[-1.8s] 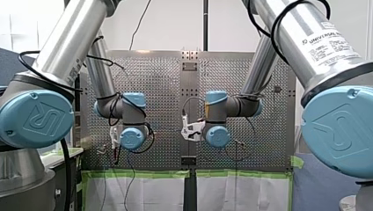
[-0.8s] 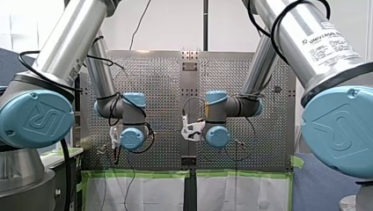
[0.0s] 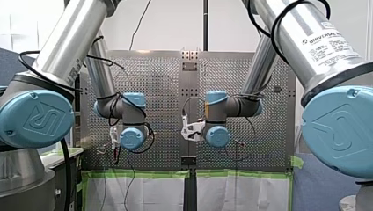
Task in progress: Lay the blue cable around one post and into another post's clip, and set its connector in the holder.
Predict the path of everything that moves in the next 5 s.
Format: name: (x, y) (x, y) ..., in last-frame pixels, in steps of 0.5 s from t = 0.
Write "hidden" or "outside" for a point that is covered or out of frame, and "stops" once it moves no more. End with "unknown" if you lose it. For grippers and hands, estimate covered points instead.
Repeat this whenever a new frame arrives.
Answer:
thin blue cable: (141, 146) (141, 146) (141, 146) (141, 146) (141, 146) (141, 148) (142, 149) (142, 149) (141, 143) (140, 135) (139, 124)
robot's left gripper: (146, 128) (146, 128) (146, 128) (146, 128) (146, 128) (146, 132) (146, 133) (146, 133) (145, 129) (142, 121) (140, 107)
robot's right gripper: (202, 125) (202, 125) (202, 125) (202, 125) (202, 125) (205, 129) (205, 129) (205, 129) (204, 126) (203, 115) (200, 94)

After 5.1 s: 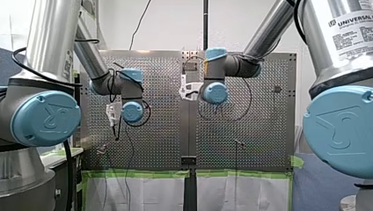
thin blue cable: (139, 121) (135, 107) (130, 99) (122, 89) (114, 81) (110, 79) (108, 79) (107, 81) (107, 83) (109, 87) (110, 90)
robot's left gripper: (140, 105) (135, 91) (126, 80) (113, 62) (105, 50) (101, 54) (95, 51) (97, 53) (99, 57) (101, 66) (105, 70)
robot's right gripper: (199, 89) (195, 66) (190, 59) (183, 47) (171, 57) (169, 50) (164, 34) (160, 41) (157, 51) (158, 54) (160, 58)

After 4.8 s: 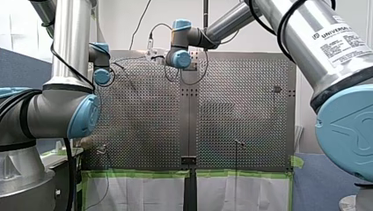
thin blue cable: (110, 90) (111, 92) (112, 92) (112, 93) (113, 94) (115, 95) (118, 96) (122, 97) (125, 98) (128, 99) (132, 100)
robot's left gripper: (104, 70) (106, 70) (106, 71) (106, 71) (107, 72) (107, 72) (110, 78) (112, 78) stops
robot's right gripper: (159, 57) (161, 66) (161, 76) (162, 78) (161, 79) (167, 86) (181, 94) (194, 100) (206, 104) (222, 111) (242, 118)

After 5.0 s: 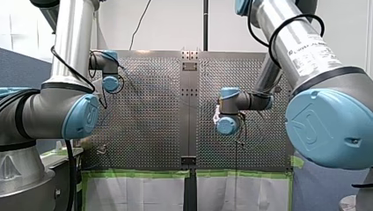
thin blue cable: (132, 100) (136, 103) (140, 105) (143, 106) (146, 107) stops
robot's right gripper: (242, 118) (260, 133) (273, 157) (282, 165) (289, 156) (286, 163) (280, 166) (279, 156) (276, 150) (277, 151) (280, 151)

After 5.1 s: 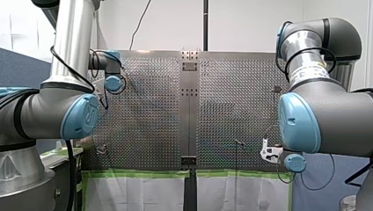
robot's left gripper: (115, 79) (115, 82) (113, 78) (106, 79) (101, 78) (103, 56) (107, 38) (109, 37) (113, 36) (115, 47) (113, 51)

